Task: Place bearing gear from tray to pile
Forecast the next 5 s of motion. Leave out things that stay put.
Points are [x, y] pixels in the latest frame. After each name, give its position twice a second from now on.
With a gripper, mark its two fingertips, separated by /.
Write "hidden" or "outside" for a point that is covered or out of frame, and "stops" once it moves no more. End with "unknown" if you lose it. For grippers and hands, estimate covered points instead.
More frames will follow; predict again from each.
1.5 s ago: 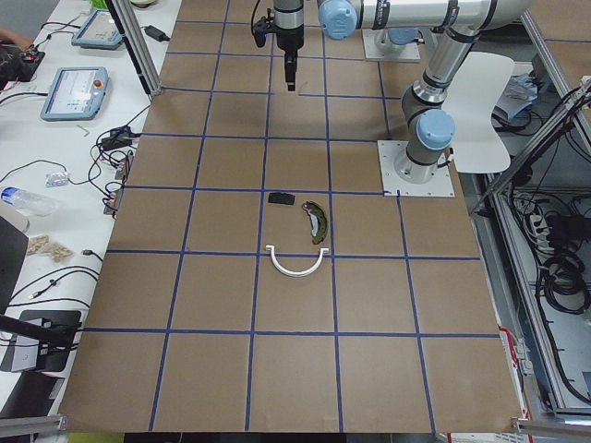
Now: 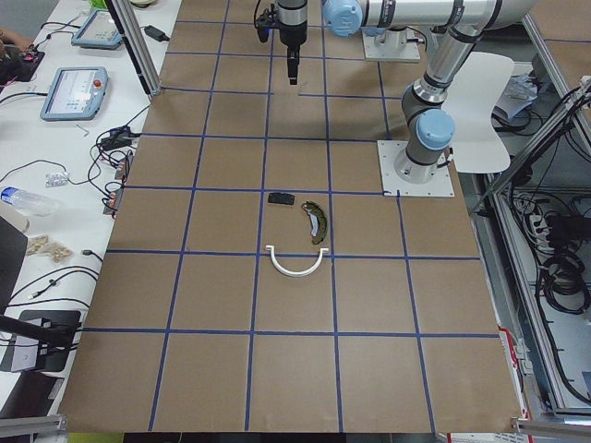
robot's left gripper: [294, 85]/[296, 66] [294, 85]/[296, 66] [295, 86]/[297, 67] [298, 90]/[299, 72] [299, 92]/[301, 74] [299, 92]/[301, 75] [299, 93]/[300, 75] [299, 94]/[300, 76] stops
robot's right gripper: outside outside outside outside outside outside outside outside outside [268, 16]/[268, 13] [269, 62]/[269, 59]

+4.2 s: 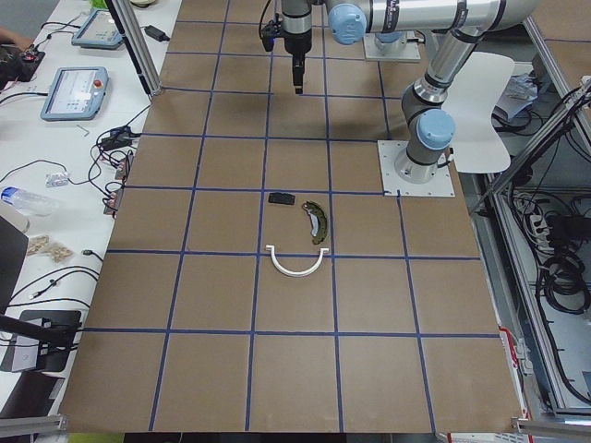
robot's left gripper: [299, 95]/[300, 77] [299, 97]/[300, 80] [298, 97]/[299, 80] [298, 94]/[299, 75] [295, 97]/[296, 79] [284, 98]/[285, 80] [278, 96]/[282, 80] [277, 100]/[281, 85] [277, 106]/[282, 91] [278, 110]/[283, 96] [280, 110]/[285, 96]
robot's right gripper: outside [267, 31]/[268, 28] [272, 75]/[273, 72] [282, 96]/[282, 93] [277, 93]/[278, 83] [263, 48]/[266, 37] [270, 3]/outside outside outside outside outside

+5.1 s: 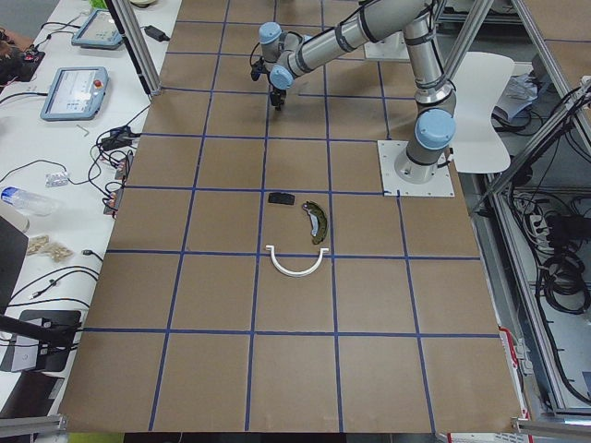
small black bearing gear: [281, 102] [280, 100] [279, 98] [268, 104] [249, 119] [248, 149] [262, 186] [272, 211] hidden [284, 216] [284, 216]
small black bearing gear: hidden hidden hidden hidden hidden [263, 6] [266, 59] [269, 97] [270, 105] [271, 105] hidden
robot's left gripper: [280, 110]/[285, 97] [281, 109]/[286, 98] [282, 107]/[284, 103] [269, 106]/[271, 101] [251, 128]/[254, 123] [254, 174]/[256, 167] [263, 209]/[265, 202] [278, 218]/[280, 211] [286, 223]/[288, 215] stops
robot's right gripper: outside outside outside outside outside [261, 22]/[262, 19] [262, 71]/[264, 68] [271, 99]/[274, 96] [259, 86]/[267, 75] [259, 33]/[265, 20] outside

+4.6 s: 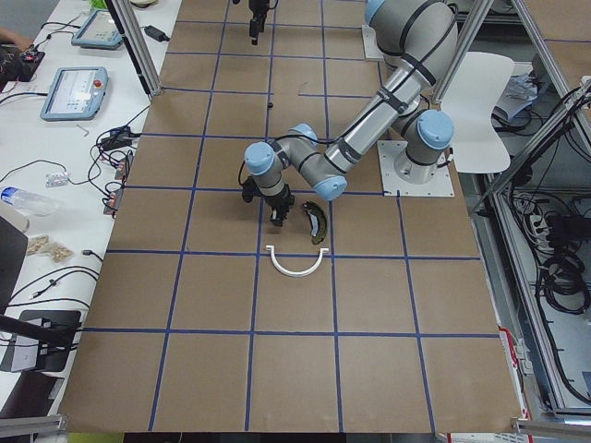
robot's left gripper: [285, 219]/[286, 212] [284, 221]/[286, 210] [276, 220]/[282, 200] [248, 171]/[254, 152] [251, 120]/[257, 102] [260, 104]/[267, 88] [265, 106]/[272, 91] [267, 115]/[274, 100] [268, 115]/[274, 102] [271, 112]/[274, 106] [268, 107]/[270, 102]
robot's right gripper: [262, 24]/[267, 11] outside outside outside stops

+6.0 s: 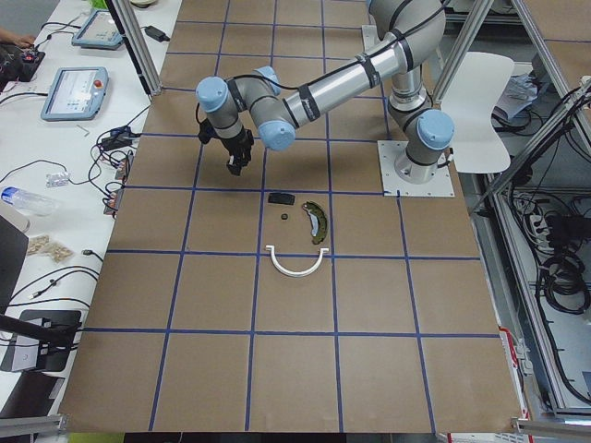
small black bearing gear: [240, 168] hidden hidden hidden hidden hidden hidden hidden hidden [284, 222] [284, 222]
robot's left gripper: [246, 166]/[249, 159] [266, 205]/[269, 197] [276, 221]/[278, 214] [277, 225]/[280, 218] [280, 228]/[282, 220] [281, 227]/[284, 220] [284, 227]/[286, 218] [285, 228]/[288, 219] [271, 212]/[274, 199] [250, 157]/[252, 133] [257, 99]/[257, 78]

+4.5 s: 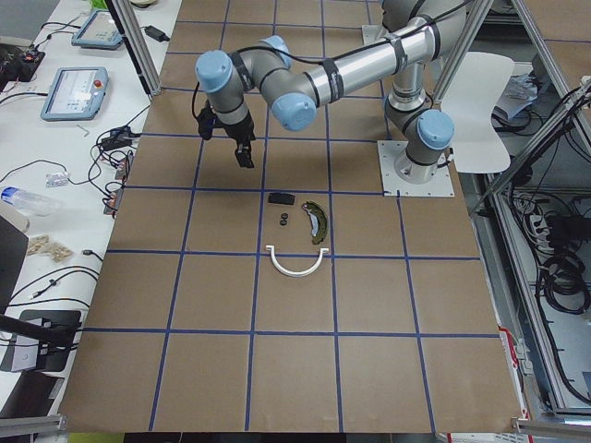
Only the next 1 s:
robot's left gripper: [251, 163]/[252, 139] [256, 104]/[257, 82] [266, 74]/[267, 54]

